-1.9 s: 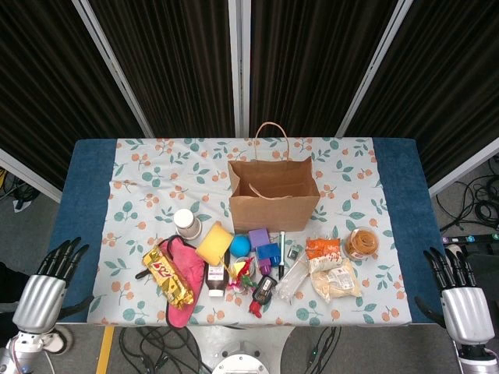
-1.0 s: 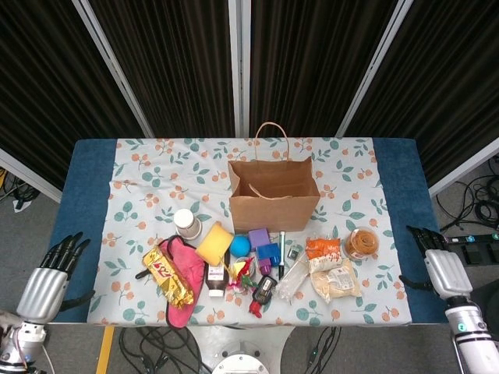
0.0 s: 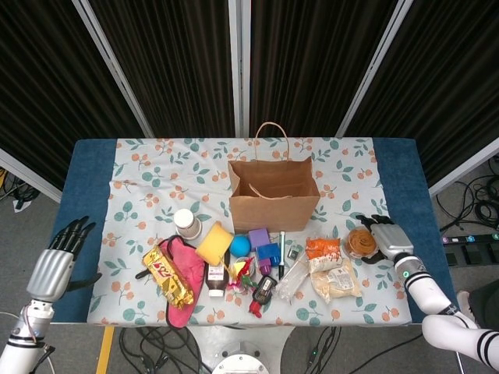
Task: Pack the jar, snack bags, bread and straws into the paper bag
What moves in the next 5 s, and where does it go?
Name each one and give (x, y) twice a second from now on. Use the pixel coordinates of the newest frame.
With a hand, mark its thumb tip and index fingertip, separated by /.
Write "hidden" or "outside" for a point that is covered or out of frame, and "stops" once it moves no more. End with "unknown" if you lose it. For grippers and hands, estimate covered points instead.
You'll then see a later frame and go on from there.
clear jar with orange contents: (360, 243) (361, 233) (372, 202) (326, 165) (282, 171) (281, 176) (273, 198) (271, 203) stops
left robot hand: (101, 274)/(95, 223) (106, 271)/(100, 221) (112, 272)/(107, 221) (108, 271)/(102, 219) (104, 269)/(96, 218) (105, 268)/(96, 217) (104, 267)/(95, 216) (112, 268)/(105, 217) (112, 269)/(105, 218) (107, 268)/(99, 217) (105, 266)/(97, 216)
right robot hand: (362, 259)/(356, 217) (360, 249)/(354, 215) (370, 221)/(368, 181) (326, 188)/(320, 142) (287, 191)/(273, 148) (286, 196)/(272, 152) (291, 193)/(278, 138) (356, 194)/(364, 134) (348, 257)/(339, 208) (330, 268)/(319, 225) (323, 270)/(312, 230)

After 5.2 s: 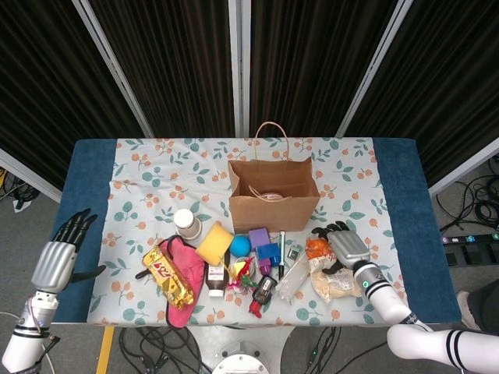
orange and white snack bag: (322, 254) (326, 256) (335, 226) (312, 180) (291, 178) (293, 186) hidden hidden hidden hidden hidden
left robot hand: (105, 266)/(97, 215) (105, 266)/(97, 215) (107, 267)/(99, 216) (106, 265)/(97, 213) (101, 263)/(90, 211) (105, 264)/(96, 212) (105, 265)/(96, 213) (105, 265)/(95, 213) (103, 265)/(93, 213) (99, 264)/(89, 212) (98, 266)/(87, 214)
right robot hand: (322, 270)/(312, 231) (325, 265)/(319, 242) (335, 239)/(327, 209) (312, 194)/(304, 159) (292, 189)/(281, 150) (298, 181)/(295, 131) (307, 175)/(307, 129) (345, 231)/(337, 190) (359, 280)/(344, 244) (345, 301)/(327, 268) (341, 295)/(330, 273)

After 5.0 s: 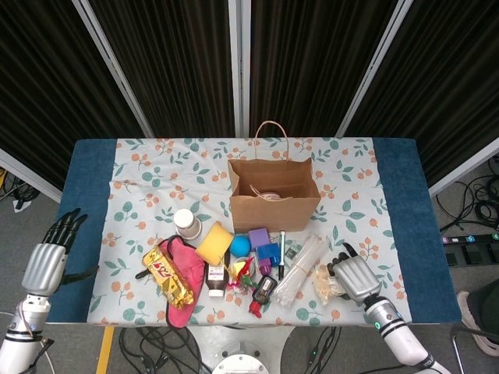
bread in clear wrapper: (332, 283) (330, 251) (302, 188) (261, 165) (262, 175) (284, 193) (290, 194) stops
left robot hand: (98, 266)/(87, 214) (102, 267)/(92, 216) (103, 268)/(94, 216) (101, 266)/(91, 214) (101, 266)/(91, 214) (103, 266)/(93, 214) (105, 265)/(95, 214) (100, 263)/(89, 212) (97, 263)/(85, 211) (92, 263)/(82, 210) (89, 263)/(78, 209)
right robot hand: (341, 295)/(330, 273) (342, 265)/(336, 241) (316, 204)/(311, 171) (277, 180)/(269, 144) (275, 182)/(269, 146) (283, 176)/(275, 137) (322, 222)/(309, 188) (328, 267)/(306, 242) (314, 279)/(288, 259) (309, 278)/(286, 258) (304, 274)/(287, 257)

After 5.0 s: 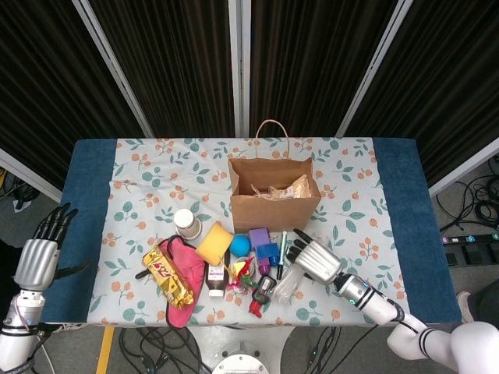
bundle of clear straws: (298, 270) (294, 270) (288, 253) (262, 191) (252, 158) (266, 159) (270, 175) (257, 183) (252, 183) stops
left robot hand: (89, 263)/(78, 209) (91, 265)/(81, 210) (102, 264)/(90, 213) (101, 262)/(88, 210) (101, 260)/(89, 209) (103, 260)/(92, 209) (103, 260)/(91, 210) (103, 261)/(91, 210) (103, 266)/(96, 215) (105, 281)/(109, 232) (119, 305)/(142, 263)
right robot hand: (304, 274)/(287, 257) (305, 272)/(291, 252) (306, 260)/(296, 234) (270, 203)/(271, 175) (250, 172)/(259, 146) (265, 174)/(274, 149) (272, 187)/(279, 153) (270, 194)/(274, 139) (318, 221)/(323, 163) (371, 254)/(378, 198) (387, 263)/(400, 204)

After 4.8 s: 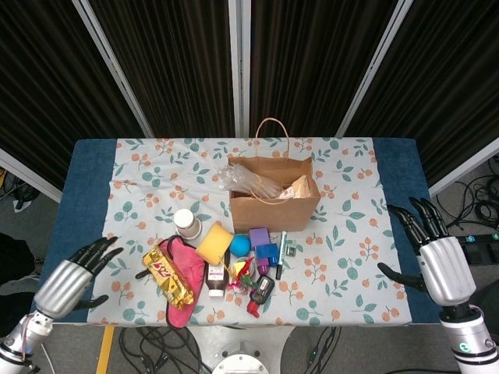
gold foil snack bag: (168, 277) (168, 277) (168, 277) (168, 277) (168, 277) (166, 276) (162, 273) (145, 244) (135, 175) (192, 132) (237, 131)
left robot hand: (108, 297)/(123, 249) (136, 317)/(169, 284) (148, 306)/(183, 280) (155, 301)/(189, 278) (162, 298)/(193, 278) (163, 295)/(188, 279) (160, 291)/(183, 275) (146, 263)/(167, 244) (141, 194)/(152, 163) (205, 148)/(193, 105) (248, 139)/(221, 100)
right robot hand: (378, 264)/(388, 206) (399, 260)/(418, 200) (408, 262)/(430, 203) (412, 259)/(435, 203) (412, 256)/(435, 201) (417, 255)/(439, 201) (420, 254)/(443, 200) (418, 255)/(441, 200) (413, 255)/(435, 199) (407, 248)/(429, 195) (423, 249)/(445, 198)

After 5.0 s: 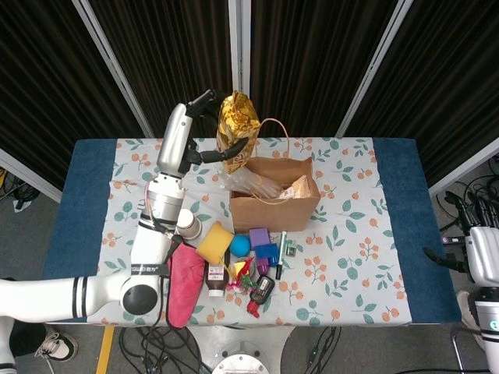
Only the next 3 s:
gold foil snack bag: (237, 131) (264, 135) (271, 145) (273, 165) (262, 198) stops
left robot hand: (248, 139)/(221, 100) (272, 139)/(253, 100) (278, 149)/(259, 114) (282, 157)/(268, 117) (271, 149)/(258, 94) (213, 131)/(194, 68) (121, 171)/(102, 125)
right robot hand: (423, 249)/(445, 198) (434, 263)/(455, 218) (439, 261)/(461, 217) (440, 259)/(465, 214) (439, 255)/(465, 209) (432, 251)/(457, 202) (423, 250)/(443, 199)

